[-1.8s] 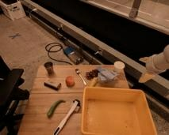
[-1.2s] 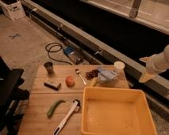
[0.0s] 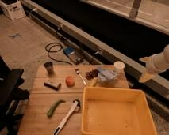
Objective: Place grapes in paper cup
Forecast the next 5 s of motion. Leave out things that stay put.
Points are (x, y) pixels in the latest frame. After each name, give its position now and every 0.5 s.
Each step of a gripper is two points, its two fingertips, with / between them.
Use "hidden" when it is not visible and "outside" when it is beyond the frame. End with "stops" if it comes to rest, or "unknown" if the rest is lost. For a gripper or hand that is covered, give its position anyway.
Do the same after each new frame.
robot's right gripper: (139, 81)/(139, 61) (139, 81)/(139, 61) (139, 81)/(139, 61) (139, 81)/(139, 61) (139, 81)/(139, 61) (126, 78)/(124, 59) (123, 78)/(120, 59) (117, 76)/(114, 58) (105, 75)/(101, 58) (95, 74)/(92, 58) (95, 74)/(92, 58)

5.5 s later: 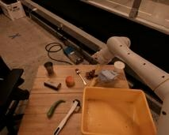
robot's right gripper: (95, 74)/(92, 58) (95, 74)/(92, 58) (95, 74)/(92, 58) (94, 74)/(91, 58) (91, 76)/(87, 61) (92, 77)/(88, 63) (91, 77)/(87, 63) (91, 77)/(88, 63) (92, 75)/(89, 61) (91, 78)/(88, 65) (89, 79)/(87, 67)

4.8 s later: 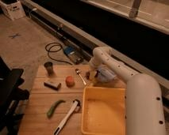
bunch of dark red grapes: (92, 75) (92, 75) (91, 74) (91, 71) (93, 63) (95, 55) (103, 51) (113, 50) (118, 52) (120, 57) (120, 60)
robot's right gripper: (90, 79)/(87, 66) (89, 78)/(87, 70) (88, 75)/(88, 74) (87, 72)/(86, 71) (86, 65)/(86, 64) (92, 53)/(92, 52) (102, 48)/(102, 47) (113, 47)/(113, 46) (119, 50)/(119, 49) (120, 54)/(121, 53) (121, 57)/(121, 56)

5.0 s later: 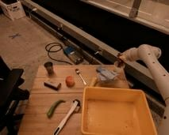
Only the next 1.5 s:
bunch of dark red grapes: (120, 60) (120, 63) (119, 65) (119, 66)
robot's right gripper: (121, 57)/(121, 56) (118, 63)/(123, 56) (116, 66)/(122, 56) (116, 65)/(123, 54)

